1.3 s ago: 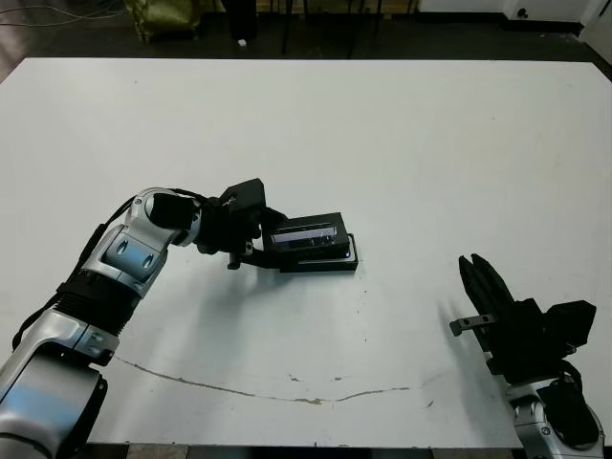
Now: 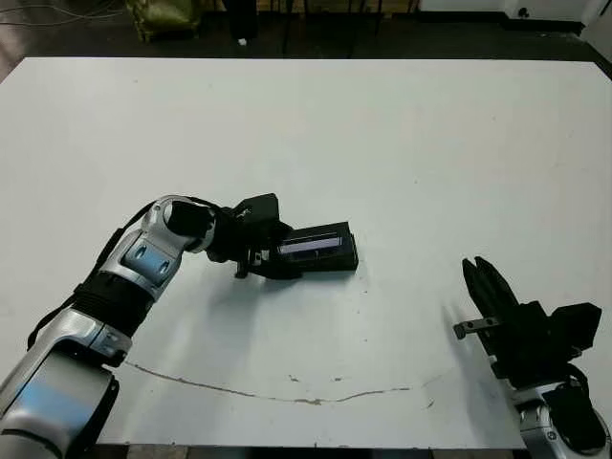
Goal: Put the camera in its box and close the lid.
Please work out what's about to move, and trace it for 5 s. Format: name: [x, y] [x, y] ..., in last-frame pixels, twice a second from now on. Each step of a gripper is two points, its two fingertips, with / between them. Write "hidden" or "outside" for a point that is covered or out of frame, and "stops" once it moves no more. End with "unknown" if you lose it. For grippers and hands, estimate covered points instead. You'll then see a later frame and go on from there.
black box lid with clear window: [313, 246] [321, 249] [326, 251] [321, 251] stops
left gripper: [302, 274]/[295, 231] [311, 274]/[305, 231] [315, 275]/[310, 232] [325, 287]/[328, 230] [331, 295]/[338, 229] [326, 279]/[325, 213] [331, 261]/[321, 194] [335, 240]/[309, 181] [329, 227]/[303, 192] [319, 223]/[311, 220] [318, 224]/[310, 221]
right gripper: [465, 259]/[477, 256] [467, 263]/[479, 260] [466, 265]/[477, 262] [464, 265]/[476, 263] [462, 265]/[474, 264] [460, 266]/[472, 264] [459, 266]/[471, 265] [458, 266]/[470, 264] [456, 266]/[468, 264] stops

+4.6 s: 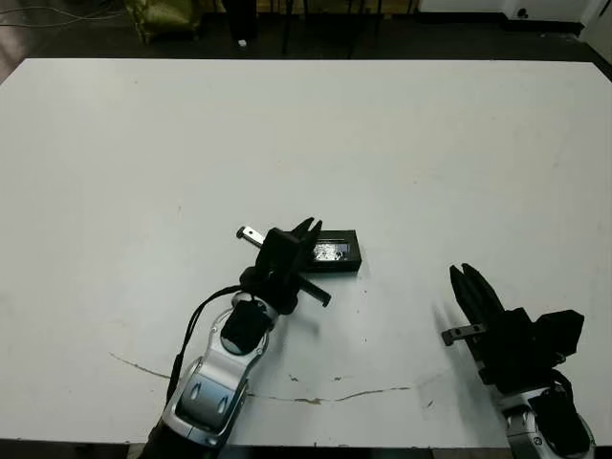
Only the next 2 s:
left gripper: [321, 221]/[314, 217] [317, 225]/[309, 222] [309, 222]/[300, 221] [285, 197]/[276, 195] [266, 176]/[257, 174]

